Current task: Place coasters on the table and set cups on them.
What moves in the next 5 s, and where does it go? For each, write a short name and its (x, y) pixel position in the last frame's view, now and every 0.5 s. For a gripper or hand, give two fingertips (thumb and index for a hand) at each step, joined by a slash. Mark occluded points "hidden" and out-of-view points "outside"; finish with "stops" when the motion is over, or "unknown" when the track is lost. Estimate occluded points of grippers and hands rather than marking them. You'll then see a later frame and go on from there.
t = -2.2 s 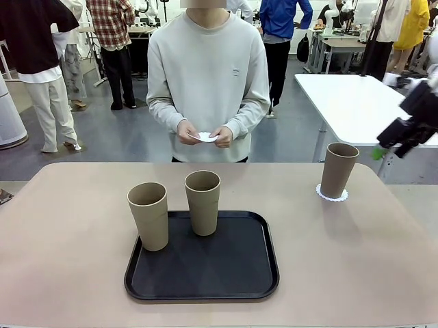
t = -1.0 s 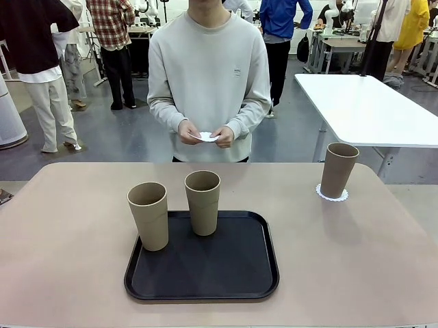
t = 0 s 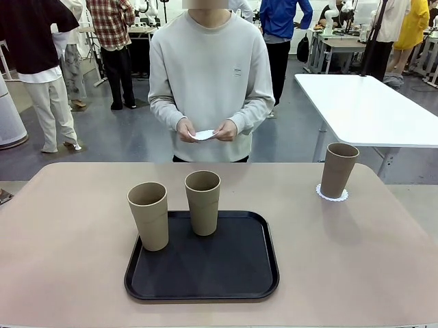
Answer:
white paper coaster: (206, 135) (208, 159) (210, 176) (211, 185) stops
white paper coaster: (202, 135) (199, 133) (197, 132) (195, 133) (191, 136) (189, 138) (190, 139) (201, 139) (203, 139) stops
hand on the left: (194, 135)/(197, 140) (194, 133)/(198, 137) (193, 132)/(197, 136) (191, 134)/(194, 137) (187, 137)/(189, 140) (186, 139)/(187, 142) (186, 139)/(186, 143) (198, 140)/(198, 143) (201, 140)/(201, 143) stops
hand on the right: (214, 132)/(214, 137) (216, 158)/(217, 163) (217, 172)/(221, 178) (211, 159)/(216, 166) (199, 139)/(202, 145) (195, 138)/(198, 143) (196, 139)/(199, 143) (205, 139)/(209, 144) stops
robot's right gripper: outside outside outside outside outside outside outside outside (374, 100)/(366, 105) (322, 126)/(314, 139) (319, 131)/(311, 144)

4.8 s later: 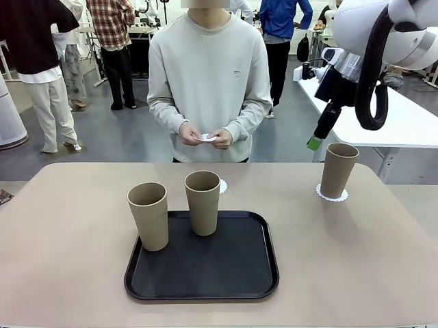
robot's right gripper: (319, 134)/(311, 147) (318, 130)/(311, 143) (275, 134)/(276, 153) (254, 149)/(258, 169) (256, 175)/(260, 193) (257, 174)/(261, 192) (254, 175)/(258, 193) (245, 185)/(248, 206) (238, 194)/(240, 214) (239, 192)/(240, 212) (239, 190)/(238, 209)

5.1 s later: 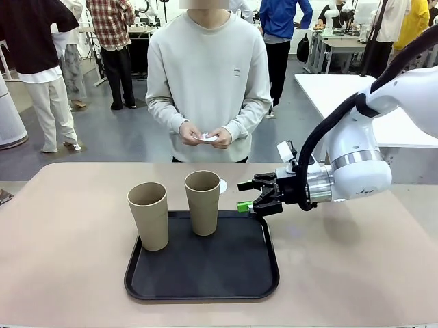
robot's right gripper: (238, 188)/(237, 206) (228, 186)/(227, 202) (220, 194)/(221, 213) (217, 195)/(219, 215) (216, 193)/(218, 213) (212, 194)/(213, 213) (210, 197)/(212, 217) (206, 198)/(210, 218) (204, 200)/(208, 220) (200, 199)/(204, 219) (196, 204)/(198, 216)

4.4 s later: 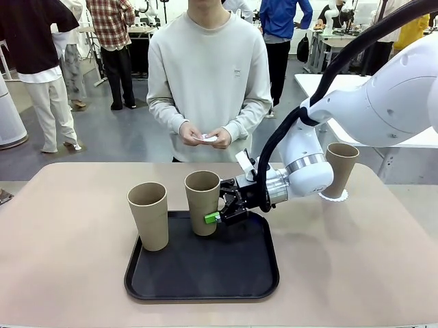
tan plastic cup: (203, 203) (204, 198) (204, 193) (208, 176) (211, 167) (216, 156) (217, 150) (217, 146) (217, 141) (213, 149) (209, 156)
robot's right gripper: (201, 199)/(205, 219) (195, 203)/(197, 216) (196, 204)/(198, 214) (204, 178)/(205, 195) (207, 169)/(208, 185) (212, 159)/(214, 175) (218, 143)/(220, 156) (212, 144)/(213, 154) (213, 143)/(215, 154) (206, 154)/(212, 166) (205, 158)/(210, 169)

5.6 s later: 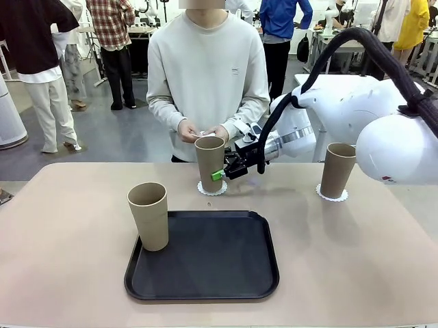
robot's right gripper: (205, 166)/(212, 176) (204, 168)/(212, 179) (208, 165)/(216, 177) (207, 163)/(216, 176) (209, 166)/(219, 178) (212, 167)/(221, 179) (219, 164)/(228, 176) (233, 162)/(239, 173) (259, 146)/(251, 152) (273, 158)/(255, 161) (292, 174)/(271, 175)

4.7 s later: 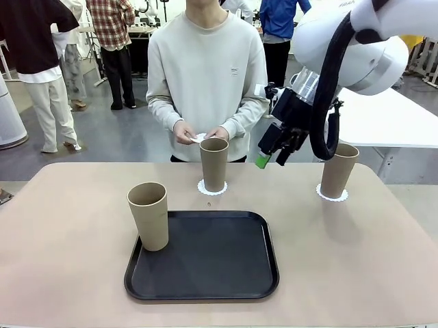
white paper coaster: (201, 138) (200, 139) (178, 140) (163, 136) (157, 130) (161, 126) (160, 126) (161, 126) (155, 131) (120, 157) (75, 189)
hand on the left: (196, 138)/(193, 142) (193, 139)/(192, 143) (169, 140)/(172, 144) (154, 135)/(160, 140) (148, 129)/(157, 135) (152, 125)/(161, 130) (151, 125)/(161, 130) (151, 125)/(162, 130) (145, 131)/(154, 136) (113, 154)/(113, 156) (71, 182)/(62, 179)
hand on the right: (205, 137)/(210, 141) (205, 137)/(209, 141) (199, 128)/(192, 135) (197, 126)/(189, 133) (197, 125)/(190, 133) (197, 125)/(190, 132) (196, 125)/(189, 132) stops
robot's right gripper: (280, 164)/(260, 166) (291, 172)/(270, 173) (289, 170)/(268, 171) (289, 170)/(268, 171) (307, 169)/(284, 164) (387, 166)/(381, 142) (437, 189)/outside outside outside stops

